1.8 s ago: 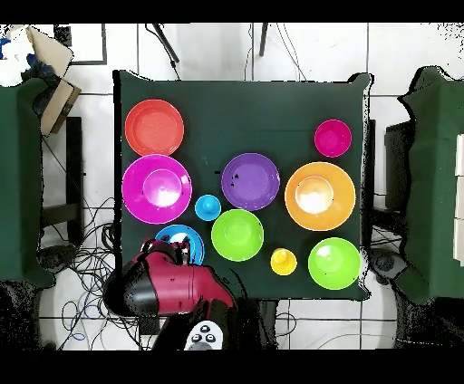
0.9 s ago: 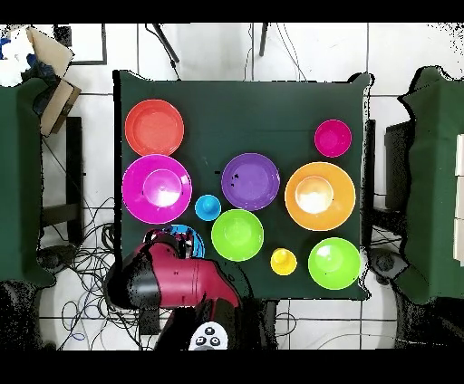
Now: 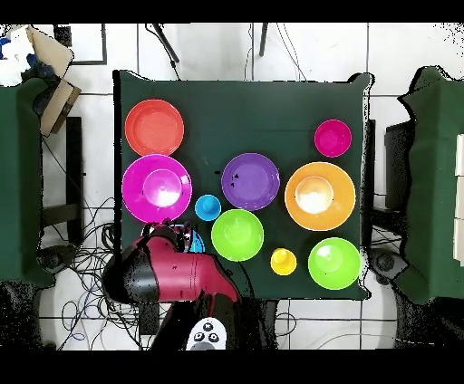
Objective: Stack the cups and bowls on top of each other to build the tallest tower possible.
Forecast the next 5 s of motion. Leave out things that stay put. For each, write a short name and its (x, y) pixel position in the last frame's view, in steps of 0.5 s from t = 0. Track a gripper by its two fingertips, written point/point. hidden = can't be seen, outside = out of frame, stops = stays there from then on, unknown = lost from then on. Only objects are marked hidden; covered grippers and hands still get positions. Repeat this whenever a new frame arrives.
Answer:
gripper: (172, 218)/(187, 221) (174, 220)/(189, 222) (190, 216)/(205, 220) (205, 209)/(219, 214) (212, 200)/(226, 205) (237, 203)/(251, 209) (238, 207)/(252, 212) (232, 204)/(246, 210) (232, 203)/(247, 208) (234, 203)/(249, 208) (233, 196)/(247, 201)

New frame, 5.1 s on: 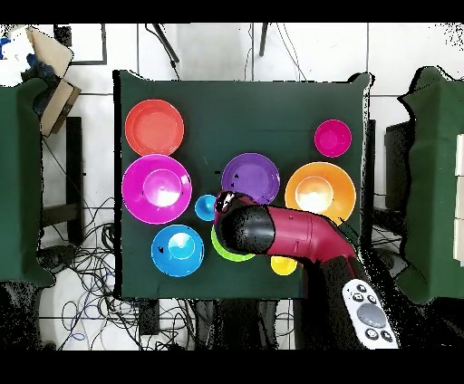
gripper: (233, 195)/(248, 200) (233, 193)/(248, 198) (232, 194)/(247, 199) (231, 194)/(246, 199) (234, 191)/(249, 196) (235, 190)/(250, 195) (233, 189)/(248, 193) (218, 183)/(234, 186) (205, 168)/(220, 171) (205, 158)/(220, 161) (198, 146)/(214, 149)

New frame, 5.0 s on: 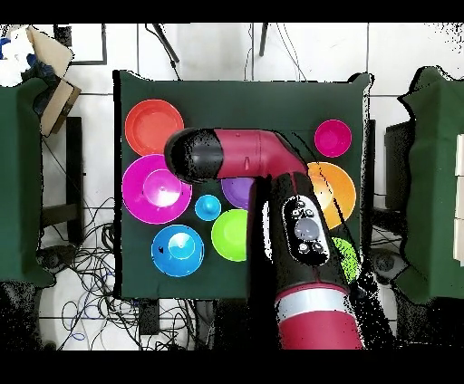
gripper: (197, 145)/(213, 148) (199, 146)/(214, 149) (216, 149)/(231, 152) (228, 145)/(242, 149) (227, 146)/(241, 150) (227, 146)/(241, 150) (226, 148)/(241, 151) (228, 157)/(243, 162) (233, 162)/(248, 166) (231, 161)/(246, 165) (229, 167)/(244, 172)

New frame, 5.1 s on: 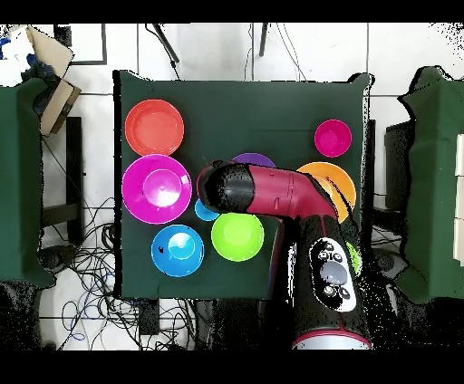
gripper: (229, 168)/(244, 173) (229, 169)/(244, 174) (225, 180)/(240, 185) (220, 202)/(235, 207) (221, 210)/(236, 211) (210, 207)/(225, 206) (206, 202)/(221, 200) (211, 209)/(226, 208) (209, 216)/(224, 214) (214, 223)/(228, 220) (215, 234)/(228, 230)

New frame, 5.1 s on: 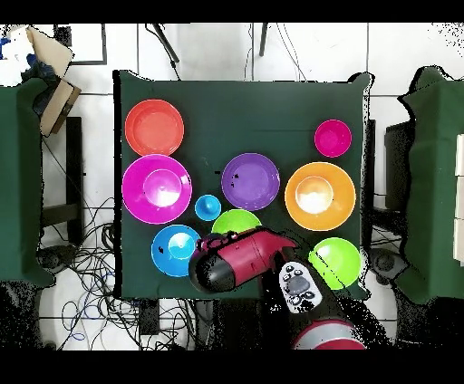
lime green bowl: (237, 235) (232, 238) (228, 242) (229, 241) (232, 238) stops
gripper: (215, 237)/(228, 234) (218, 251)/(231, 247) (218, 254)/(231, 250) (217, 252)/(230, 249) (216, 247)/(229, 245) (214, 238)/(228, 236) stops

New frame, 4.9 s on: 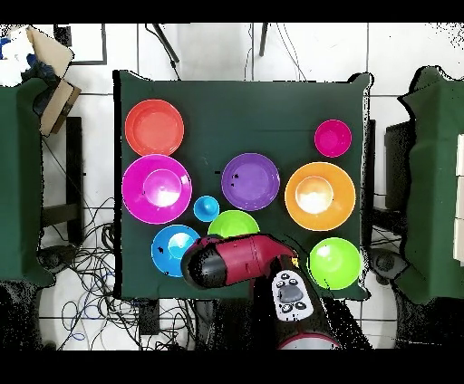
gripper: (215, 239)/(229, 239) (216, 238)/(229, 237) (220, 237)/(220, 237) (217, 234)/(217, 234) (219, 233)/(219, 233) (219, 232)/(219, 232) (219, 224)/(219, 224) (215, 220)/(215, 220) (209, 227)/(209, 227) (208, 235)/(220, 233) (207, 234)/(221, 232)

